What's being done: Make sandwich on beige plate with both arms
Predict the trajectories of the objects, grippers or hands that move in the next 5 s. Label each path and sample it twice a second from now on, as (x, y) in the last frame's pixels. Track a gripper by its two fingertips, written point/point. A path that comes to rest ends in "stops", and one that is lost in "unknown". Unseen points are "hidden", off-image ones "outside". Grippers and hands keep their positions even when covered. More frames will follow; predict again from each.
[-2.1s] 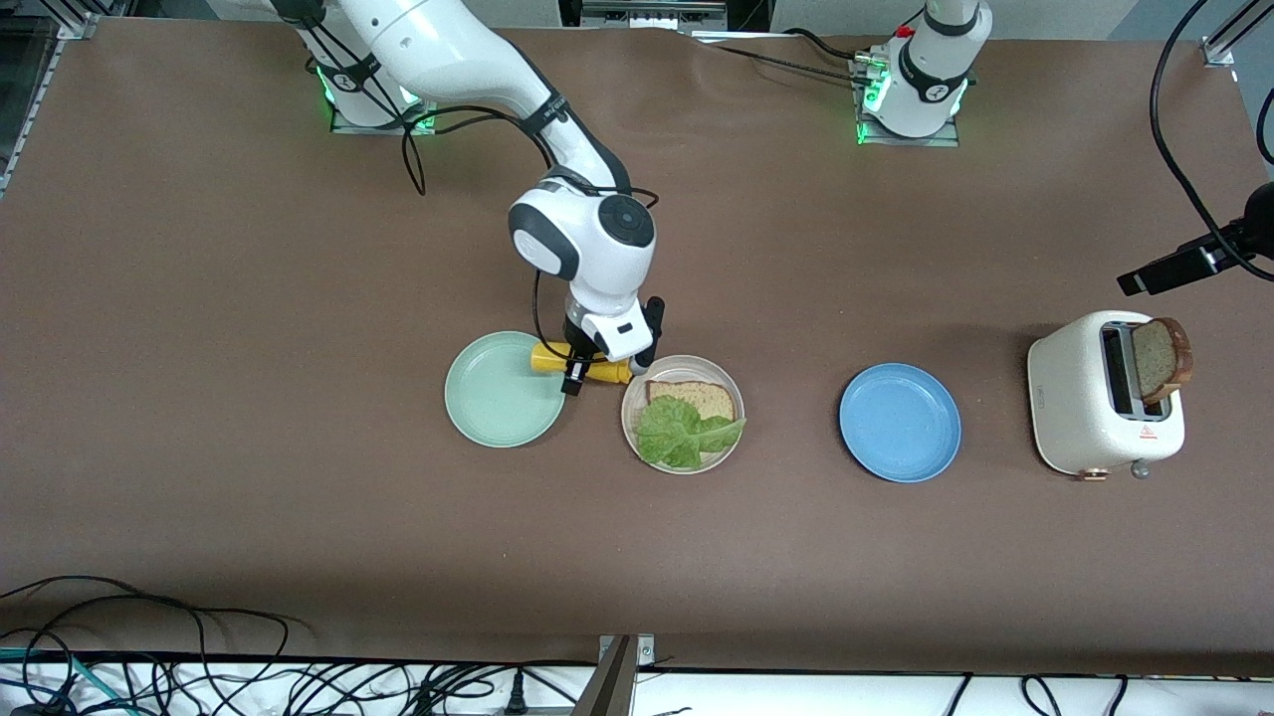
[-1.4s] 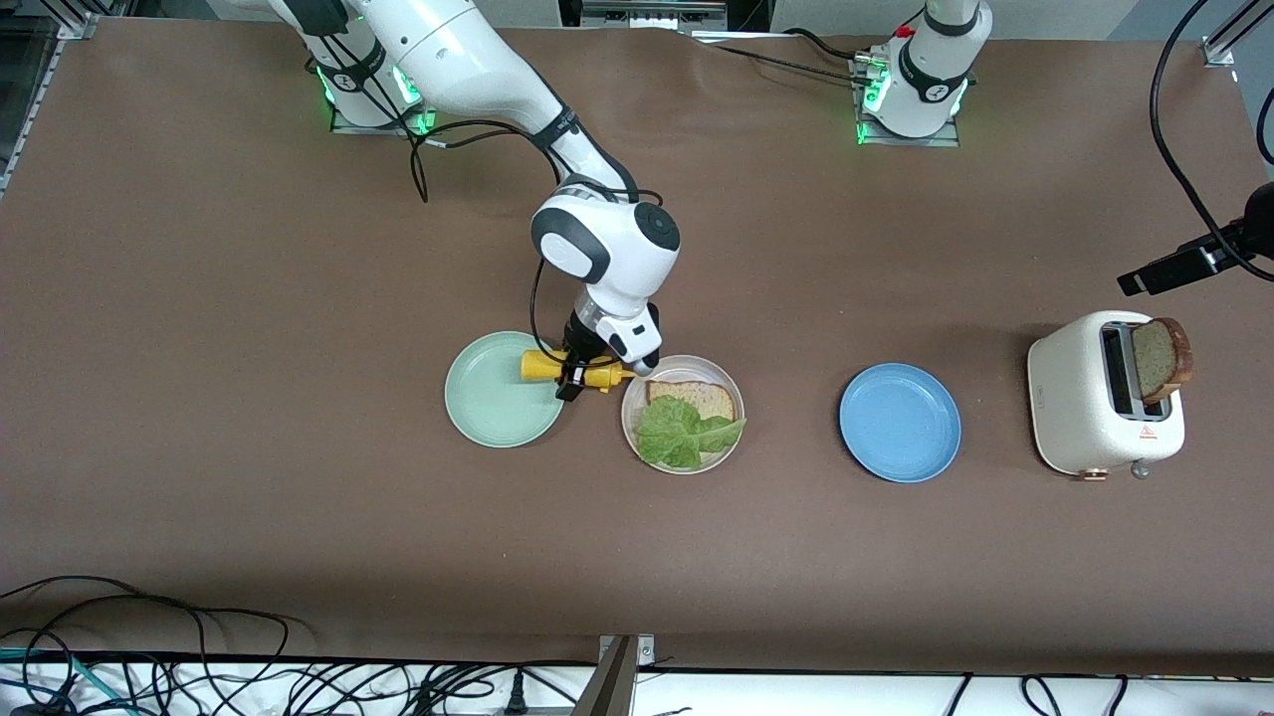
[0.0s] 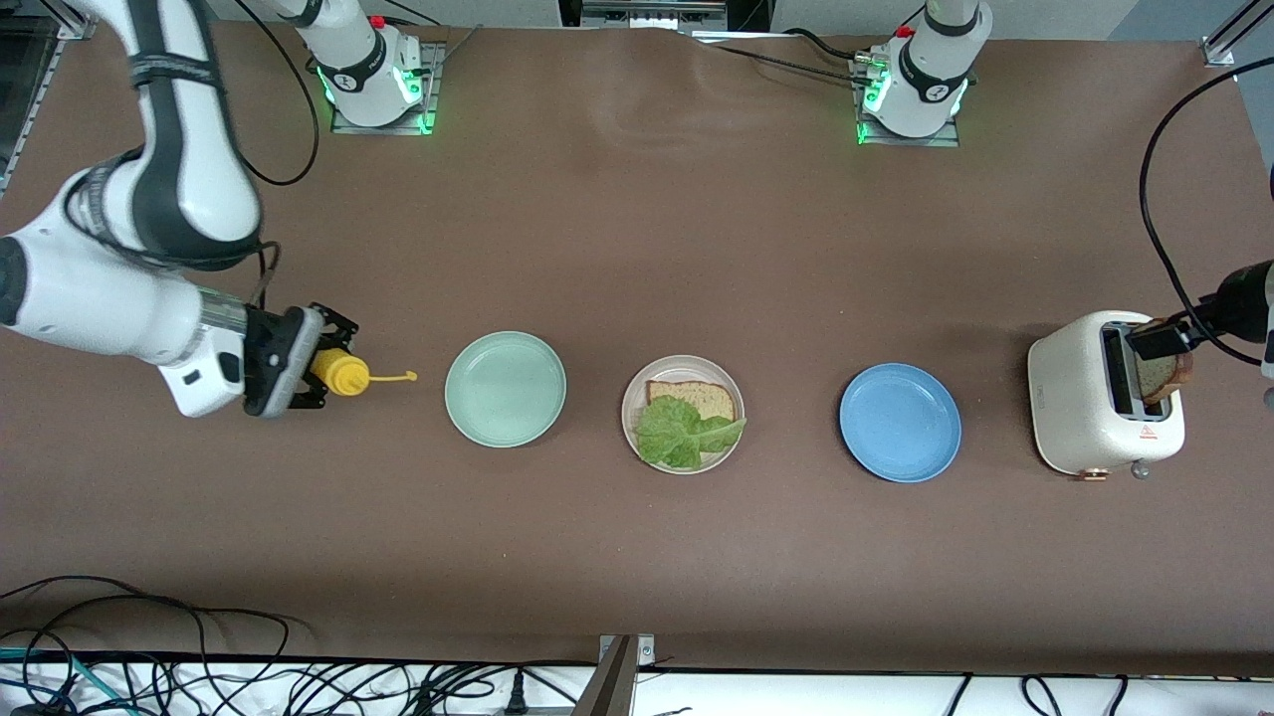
yellow mustard bottle: (334, 370) (309, 326) (315, 302) (321, 288) stops
toasted bread slice: (1154, 360) (1154, 360) (1154, 360) (1154, 360) (1154, 360) (1154, 360) (1154, 360) (1154, 360) (1154, 361) (1159, 364) (1183, 371)
robot's left gripper: (1133, 341)/(1202, 307) (1179, 369)/(1250, 342) (1171, 385)/(1237, 361) (1151, 385)/(1213, 362) (1152, 371)/(1210, 350) (1134, 350)/(1191, 330) (1130, 338)/(1186, 325) (1128, 334)/(1186, 326) (1132, 332)/(1173, 328) (1151, 332)/(1159, 331) (1181, 340)/(1190, 339)
robot's right gripper: (357, 375)/(360, 367) (343, 339)/(344, 331) (340, 304)/(341, 297) (357, 296)/(358, 290) (365, 298)/(365, 292) (358, 312)/(363, 276) (340, 311)/(346, 263) (281, 299)/(283, 250) (183, 313)/(187, 256) (117, 292)/(146, 237) (84, 261)/(147, 232)

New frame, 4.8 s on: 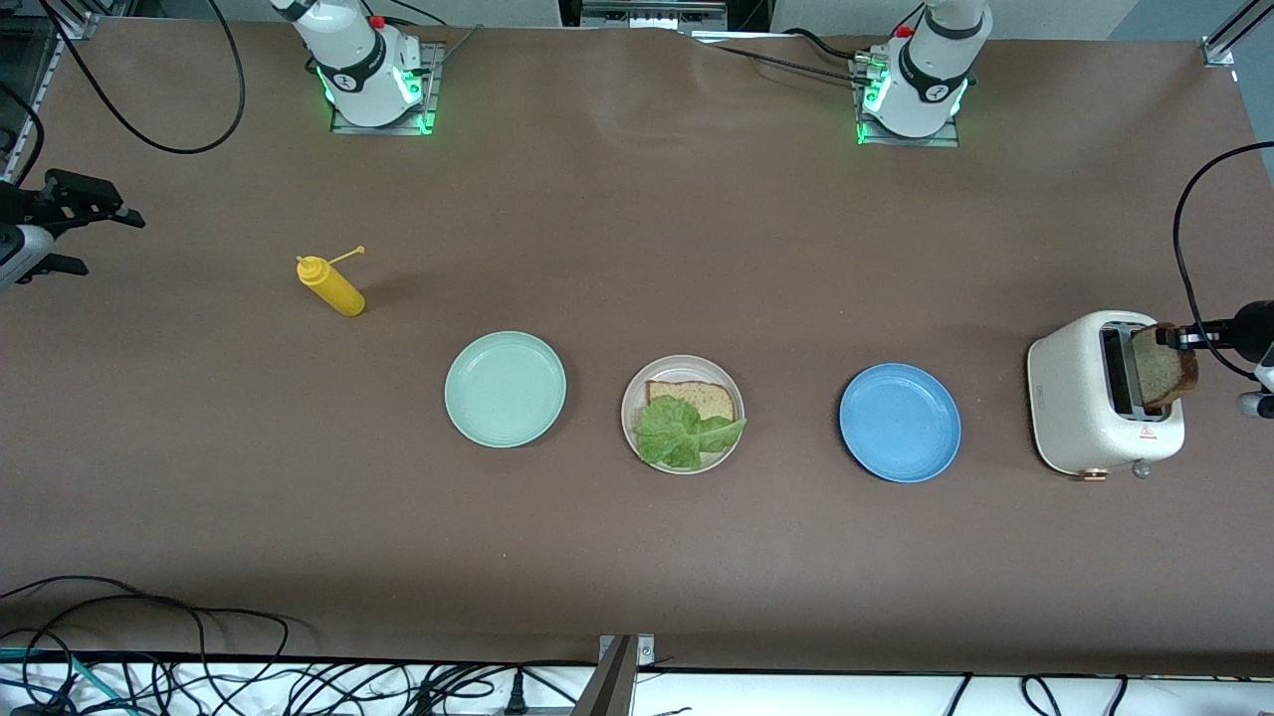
toasted bread slice: (1163, 366) (1201, 375) (1190, 369) (1116, 366) (1017, 366) (917, 366) (796, 392) (698, 412) (682, 416) stops
robot's left gripper: (1159, 335)/(1168, 334) (1225, 325)/(1232, 324) (1198, 325)/(1205, 325) (1148, 317)/(1155, 317) (1061, 320)/(1066, 321) (937, 320)/(940, 321) (768, 359)/(771, 359) (698, 376)/(701, 376) (684, 376)/(687, 376) (701, 394)/(723, 390) (713, 406)/(745, 397)
robot's right gripper: (92, 271)/(142, 226) (104, 243)/(174, 240) (81, 234)/(154, 245) (31, 234)/(113, 250) (45, 245)/(126, 259) (70, 250)/(148, 264) (78, 256)/(155, 270) (82, 250)/(154, 270) (90, 253)/(162, 272) (90, 253)/(161, 273) (81, 252)/(151, 274)

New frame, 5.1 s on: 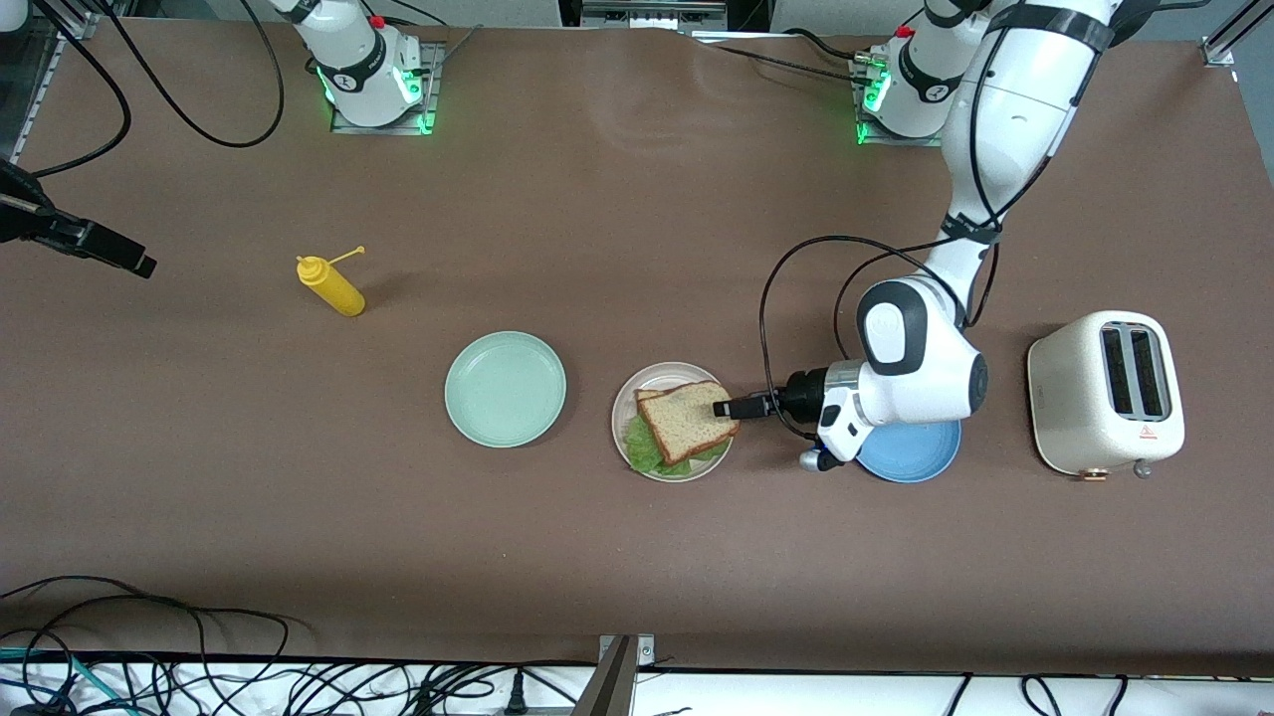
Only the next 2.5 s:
robot's left gripper: (715, 408)/(748, 399) (843, 427)/(889, 430) (1004, 324)/(1072, 335) (1058, 197)/(1138, 205) (1105, 158)/(1190, 162) (1106, 150)/(1192, 155)

